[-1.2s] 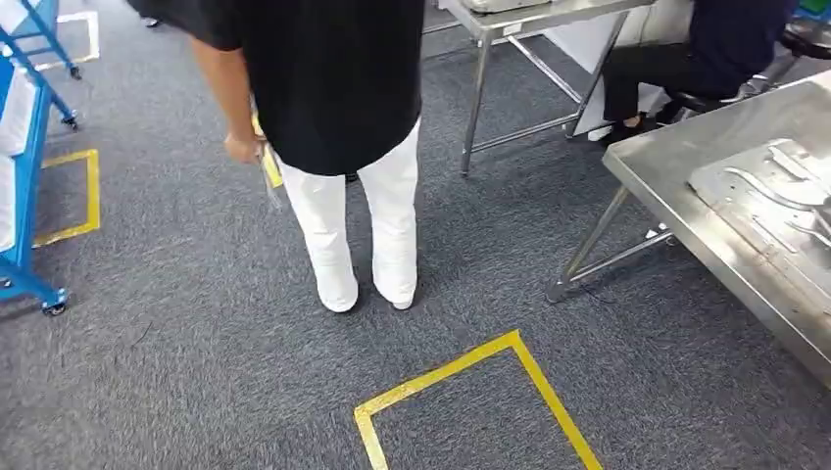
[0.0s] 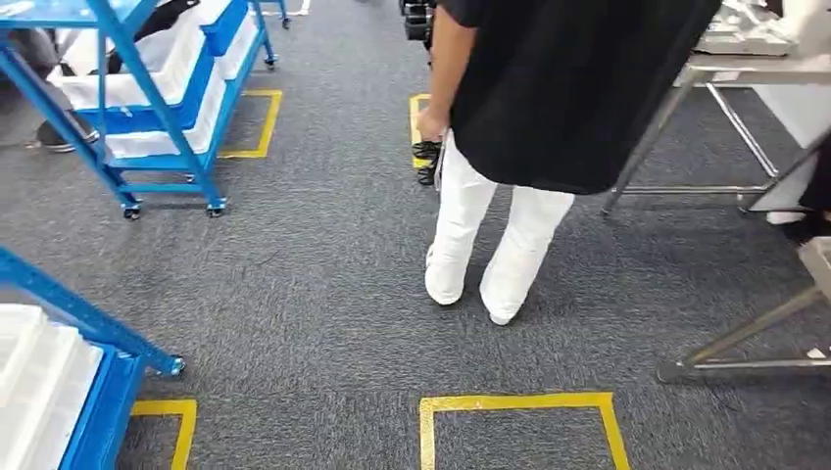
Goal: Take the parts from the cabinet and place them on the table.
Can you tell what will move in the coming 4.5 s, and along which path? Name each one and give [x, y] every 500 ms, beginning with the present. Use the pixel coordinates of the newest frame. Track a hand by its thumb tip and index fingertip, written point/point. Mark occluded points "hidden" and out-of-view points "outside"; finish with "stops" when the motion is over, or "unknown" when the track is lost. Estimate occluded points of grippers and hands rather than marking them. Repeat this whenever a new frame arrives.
person's left hand: [438, 136]/[428, 140] [527, 147]/[519, 149] [612, 171]/[604, 171] [723, 223]/[721, 229] [795, 256]/[797, 266] outside outside outside outside outside

